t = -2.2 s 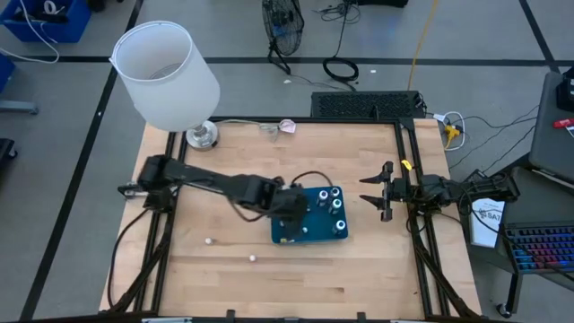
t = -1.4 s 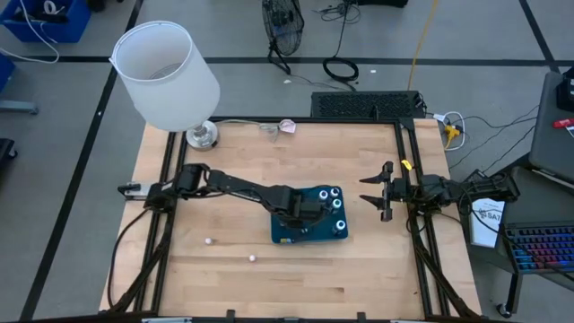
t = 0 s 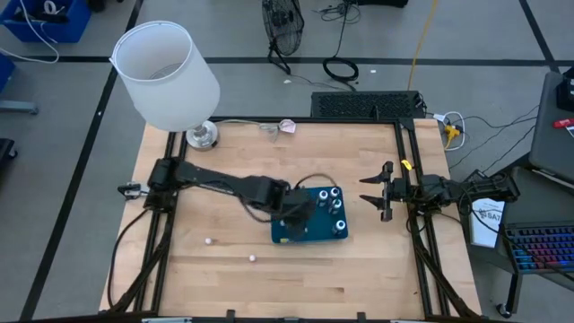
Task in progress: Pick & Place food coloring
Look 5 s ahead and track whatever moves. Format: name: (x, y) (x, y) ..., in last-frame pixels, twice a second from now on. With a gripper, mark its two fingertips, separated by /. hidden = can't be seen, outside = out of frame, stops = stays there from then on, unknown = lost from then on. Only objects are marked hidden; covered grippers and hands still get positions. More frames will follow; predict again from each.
robot's left gripper: (295, 209)/(298, 217) (268, 260)/(271, 269) (249, 251)/(254, 259) (247, 252)/(252, 259) (249, 253)/(253, 260) (248, 253)/(252, 261) (248, 253)/(253, 260) (249, 254)/(252, 258) (255, 246)/(257, 250) (314, 220)/(314, 225) (307, 214)/(308, 218)

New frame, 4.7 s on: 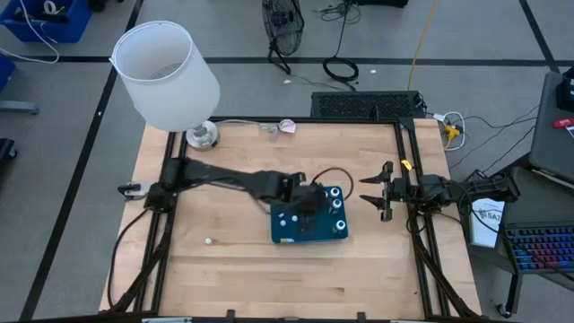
robot's left gripper: (313, 205)/(314, 209) (305, 217)/(306, 221) (306, 216)/(308, 226) (312, 211)/(314, 222) (262, 222)/(267, 233) (221, 233)/(229, 241) (205, 238)/(214, 243) (207, 239)/(216, 244) stops

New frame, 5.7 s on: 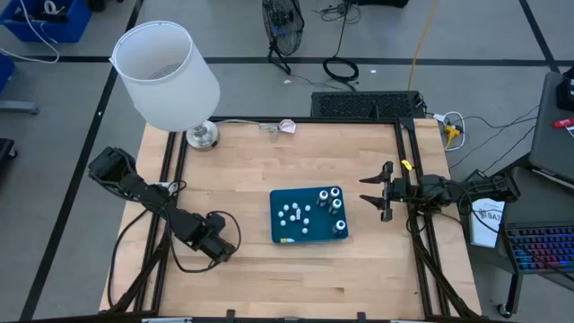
white-capped food coloring bottle: (292, 219) (292, 219) (291, 219) (282, 218) (275, 219) stops
robot's left gripper: (211, 243)/(217, 247) (228, 240)/(231, 242) (275, 201)/(277, 204) (275, 199)/(277, 201) (276, 201)/(279, 205) (286, 196)/(290, 201) (284, 198)/(287, 206) (260, 195)/(261, 202) (237, 187)/(238, 193) (225, 182)/(226, 189) (223, 178)/(225, 185)

